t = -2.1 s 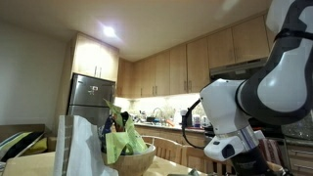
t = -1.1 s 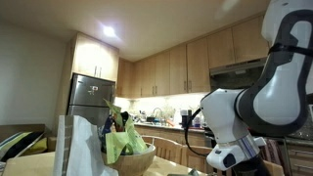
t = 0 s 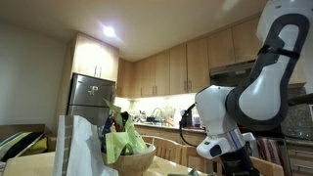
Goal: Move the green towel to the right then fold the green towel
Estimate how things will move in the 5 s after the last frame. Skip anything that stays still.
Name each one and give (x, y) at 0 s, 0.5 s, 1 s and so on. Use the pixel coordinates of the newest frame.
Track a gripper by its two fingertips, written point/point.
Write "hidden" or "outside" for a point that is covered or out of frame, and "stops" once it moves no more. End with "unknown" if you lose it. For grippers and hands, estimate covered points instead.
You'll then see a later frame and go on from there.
green towel: (193, 174) (193, 174) (193, 174) (203, 172) (202, 171) (199, 171) (198, 171) (199, 173) (200, 174) stops
gripper: outside outside outside (208, 174)/(209, 174) (194, 167)/(194, 168) (185, 162)/(185, 163) (185, 165)/(185, 166) outside outside stops

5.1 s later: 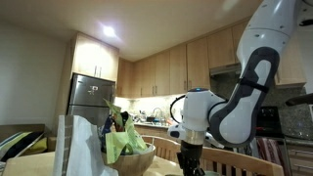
green towel: (202, 174) (199, 172) (199, 171) (198, 171) (197, 170) (197, 173) stops
gripper: outside (179, 174)/(179, 174) outside outside (169, 174)/outside (167, 160)/(173, 174) (168, 159)/(176, 174) (176, 174)/outside (188, 171)/outside outside outside

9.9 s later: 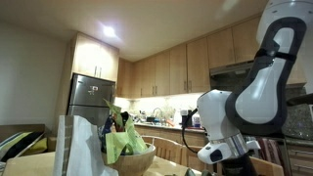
green towel: (197, 174) (197, 174) (197, 174) (197, 174) (197, 174) (198, 174) (205, 172) (207, 169) (207, 169) (211, 171) (216, 173)
gripper: outside outside outside outside outside outside (220, 170)/(221, 170) (209, 149)/(210, 149) (209, 150)/(210, 150) (219, 167)/(220, 167) outside

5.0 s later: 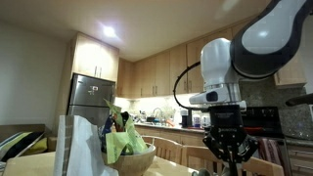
green towel: (216, 173) (230, 173) (248, 174) (262, 174) (259, 174) (236, 169) (226, 165) (223, 164) (225, 166) (221, 164) (219, 164)
gripper: outside outside outside outside outside (234, 157)/(235, 157) (222, 145)/(223, 146) (220, 141)/(221, 142) (222, 148)/(222, 148) (216, 146)/(217, 146) (213, 144)/(214, 144)

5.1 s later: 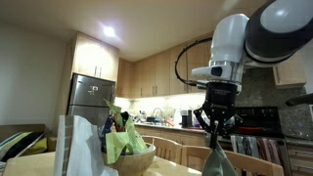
green towel: (218, 164) (213, 166) (206, 165) (196, 162) (197, 167) (201, 170) (202, 172) stops
gripper: (211, 146)/(212, 147) (200, 154)/(201, 154) (194, 148)/(194, 149) (183, 136)/(183, 136) (185, 157)/(185, 157) (184, 169)/(184, 169) (183, 168)/(184, 169) (174, 158)/(174, 158) outside outside outside

